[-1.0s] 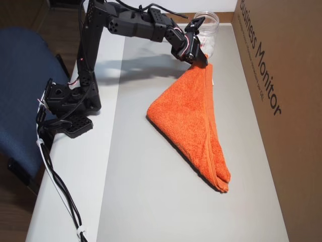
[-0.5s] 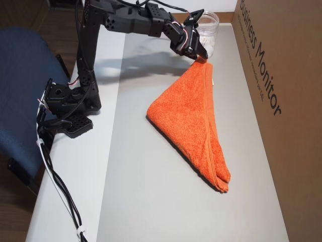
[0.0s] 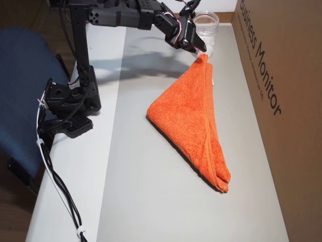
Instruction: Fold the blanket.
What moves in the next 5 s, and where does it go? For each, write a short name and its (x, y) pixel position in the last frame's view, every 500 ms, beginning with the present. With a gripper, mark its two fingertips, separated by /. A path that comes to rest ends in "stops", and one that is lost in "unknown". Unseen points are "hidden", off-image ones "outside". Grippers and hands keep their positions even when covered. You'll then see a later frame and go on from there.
black robot gripper: (206, 49)/(205, 51) (202, 59)/(200, 61) (196, 65)/(195, 68) (185, 60)/(184, 63) (175, 54)/(173, 58) (165, 56)/(163, 61) (157, 70)/(155, 74) (155, 77)/(154, 81) (154, 85)/(152, 88) (151, 93)/(150, 96) (146, 100)/(145, 103)

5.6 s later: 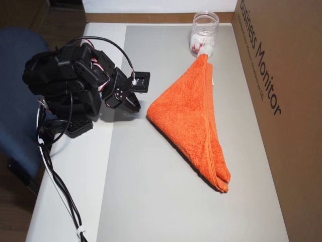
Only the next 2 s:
black robot gripper: (140, 108)/(139, 111) (131, 112)/(130, 116) stops

